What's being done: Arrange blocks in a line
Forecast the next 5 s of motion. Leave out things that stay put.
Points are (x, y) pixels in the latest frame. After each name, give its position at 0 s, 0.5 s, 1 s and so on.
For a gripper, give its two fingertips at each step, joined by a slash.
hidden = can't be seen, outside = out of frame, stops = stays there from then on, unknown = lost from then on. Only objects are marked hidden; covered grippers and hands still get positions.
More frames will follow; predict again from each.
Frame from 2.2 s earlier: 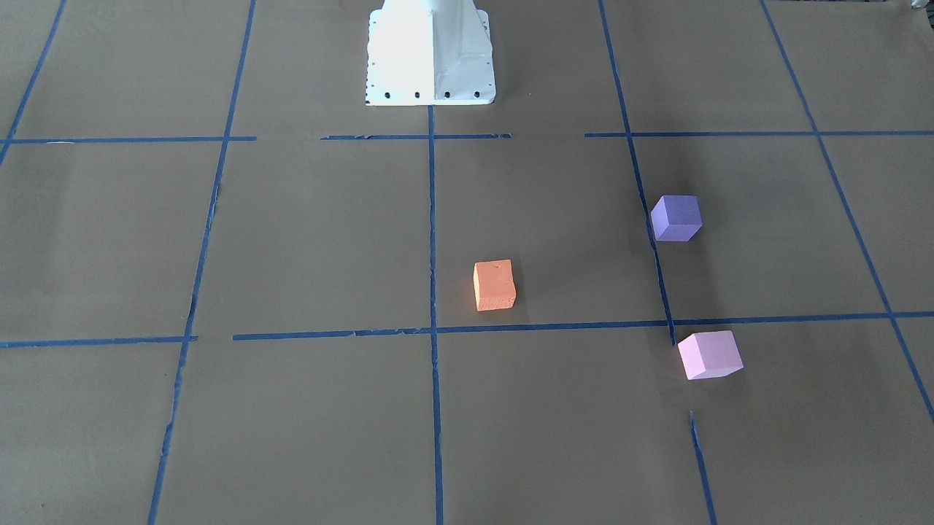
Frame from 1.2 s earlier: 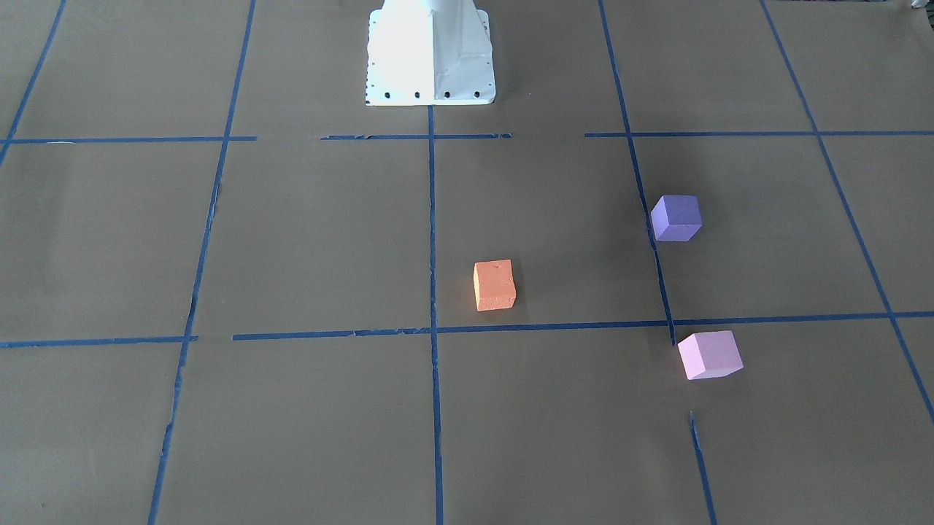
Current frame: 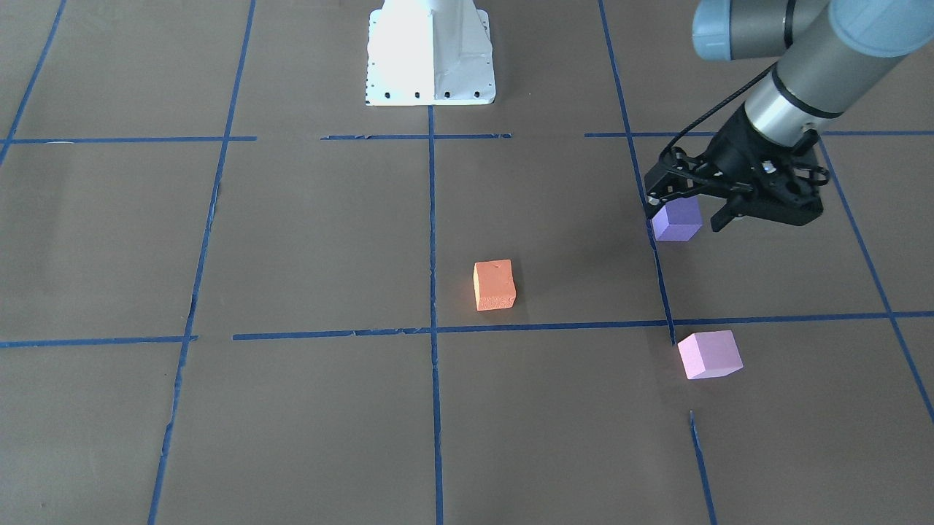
orange block: (495, 284) (495, 284) (495, 284) (495, 284) (495, 284) (495, 284) (495, 284) (495, 284) (545, 247) (603, 249) (653, 272)
robot's left gripper: (716, 226)/(655, 214) (617, 233)/(558, 225) (553, 247)/(495, 248) (529, 258)/(474, 261) (523, 275)/(470, 277) (522, 282)/(470, 284) (519, 283)/(469, 286) (507, 285)/(477, 286) (554, 239)/(522, 237) (626, 240)/(593, 237) (672, 275)/(641, 272)

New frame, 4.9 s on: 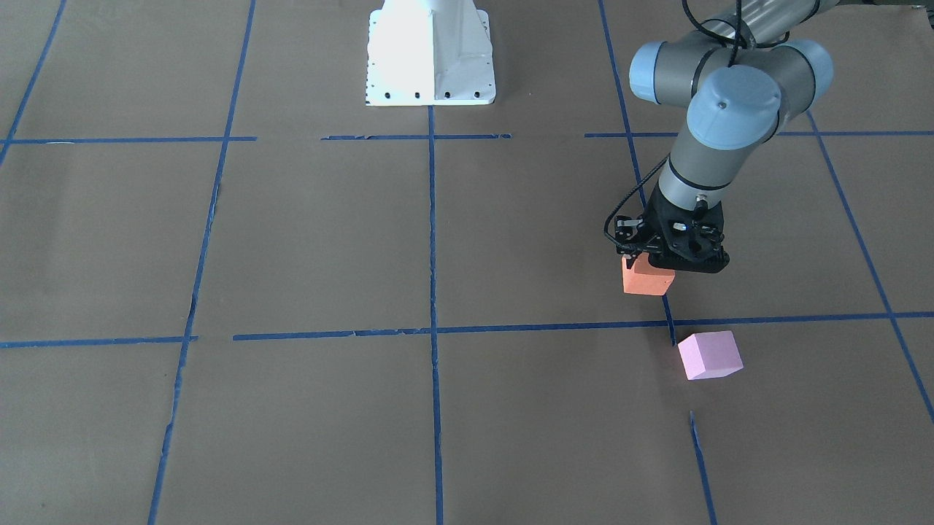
orange block: (648, 271) (669, 274) (688, 276) (690, 278) stops
robot's left gripper: (662, 269)/(630, 265) (686, 273)/(656, 270) (702, 276)/(673, 275) (711, 281)/(683, 280) (712, 282)/(682, 281) (721, 280)/(670, 277) (759, 291)/(703, 286) (884, 299)/(817, 286) outside outside outside

